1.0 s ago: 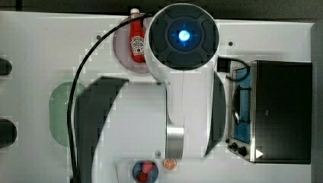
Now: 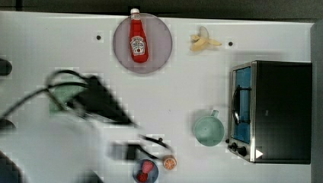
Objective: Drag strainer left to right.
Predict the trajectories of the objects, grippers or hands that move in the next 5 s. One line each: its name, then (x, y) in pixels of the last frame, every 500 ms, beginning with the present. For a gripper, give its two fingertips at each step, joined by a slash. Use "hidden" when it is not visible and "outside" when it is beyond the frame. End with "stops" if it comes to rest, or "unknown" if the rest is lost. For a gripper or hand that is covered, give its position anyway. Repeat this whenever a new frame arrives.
green oval strainer: (73, 114) (73, 114) (73, 114) (73, 114) (73, 114) (78, 114) (89, 113) (104, 111) (120, 110) (138, 110) (153, 110)
gripper: (116, 133)/(92, 102) (57, 143)/(45, 118) (57, 133)/(54, 109) (77, 121)/(78, 99) (88, 116)/(90, 96) (93, 123)/(93, 102) (105, 122)/(106, 102) (119, 117)/(120, 97) (135, 117)/(136, 97) (152, 116)/(153, 95) (166, 117)/(166, 96)

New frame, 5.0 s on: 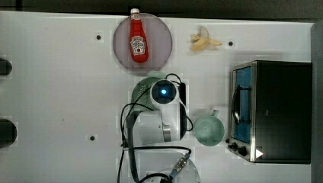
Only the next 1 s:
green oval strainer: (154, 110) (164, 110) (175, 111)
gripper: (167, 117)/(168, 97) (181, 117)/(180, 96) (191, 119)/(191, 99)

